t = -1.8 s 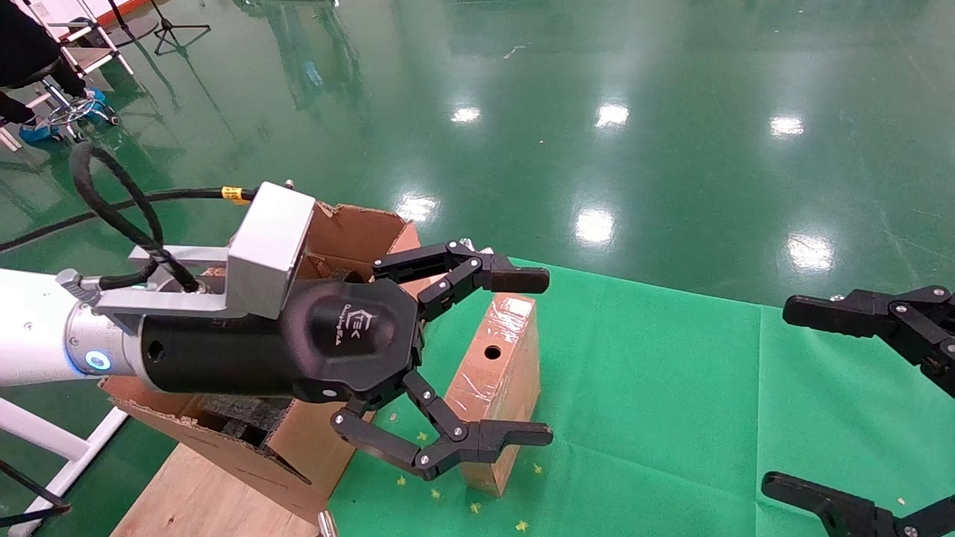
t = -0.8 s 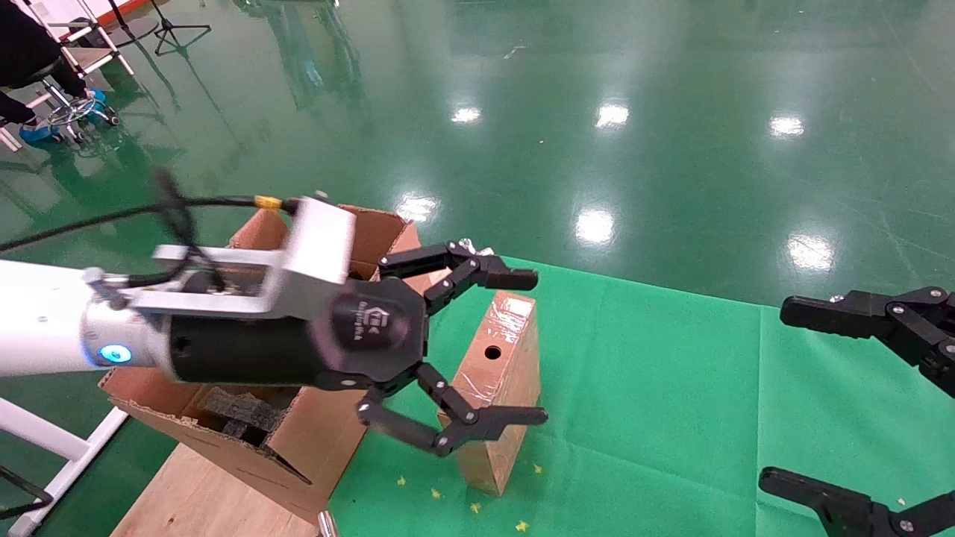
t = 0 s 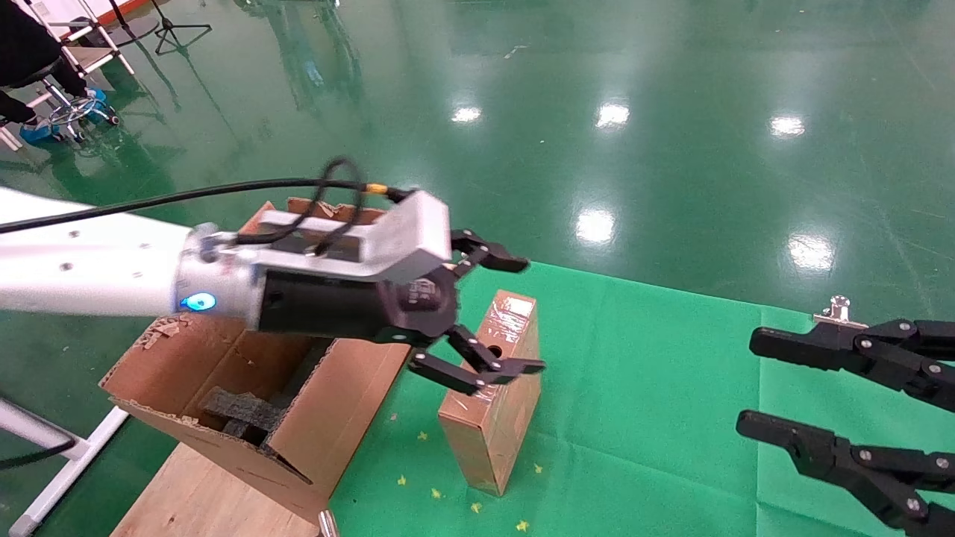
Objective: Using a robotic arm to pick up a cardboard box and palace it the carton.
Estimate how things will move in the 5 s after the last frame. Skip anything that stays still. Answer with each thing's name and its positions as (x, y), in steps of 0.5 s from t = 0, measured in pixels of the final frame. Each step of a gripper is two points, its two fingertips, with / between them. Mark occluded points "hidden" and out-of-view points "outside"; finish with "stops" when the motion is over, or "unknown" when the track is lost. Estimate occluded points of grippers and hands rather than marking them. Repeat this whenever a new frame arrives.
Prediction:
small taped cardboard box: (491, 392) (491, 392) (491, 392) (491, 392) (491, 392) (481, 377) (432, 302) (383, 226) (327, 186) (243, 287) (222, 317)
robot's left gripper: (526, 379)/(520, 296) (508, 350)/(480, 297) (520, 358)/(480, 315) (529, 377)/(490, 333) (524, 375)/(485, 331) (524, 374)/(489, 333) (521, 364)/(497, 337) (468, 245)/(456, 234) (305, 153)/(293, 144) (243, 242)/(231, 234) (230, 272)/(219, 264)
robot's right gripper: (880, 493)/(892, 394) (872, 452)/(876, 422) (872, 441)/(873, 432) (872, 441)/(873, 432) (872, 441)/(873, 432) (872, 453)/(876, 421) (882, 496)/(895, 392) outside/(921, 372) outside/(931, 367) stops

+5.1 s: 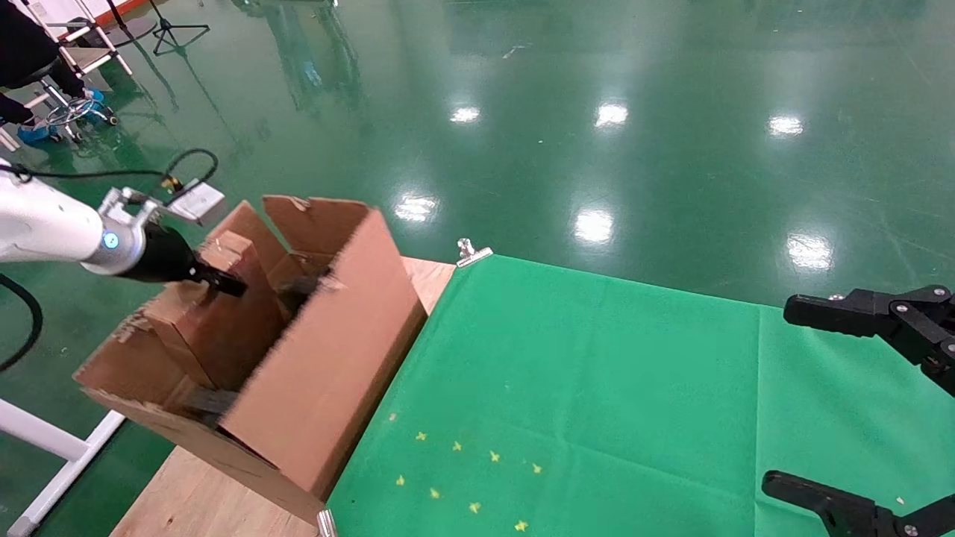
small taped cardboard box: (221, 319) (231, 348) (235, 352) (269, 362) (284, 365) stops
robot's left gripper: (231, 282)/(221, 274) (240, 327)/(230, 320) (246, 335)/(235, 327) (268, 290)/(248, 276) (283, 243)/(250, 220) (332, 240)/(298, 211) (407, 245)/(379, 208) (471, 275)/(450, 220) (517, 365)/(511, 267) (523, 477)/(535, 329) (523, 459)/(533, 320)

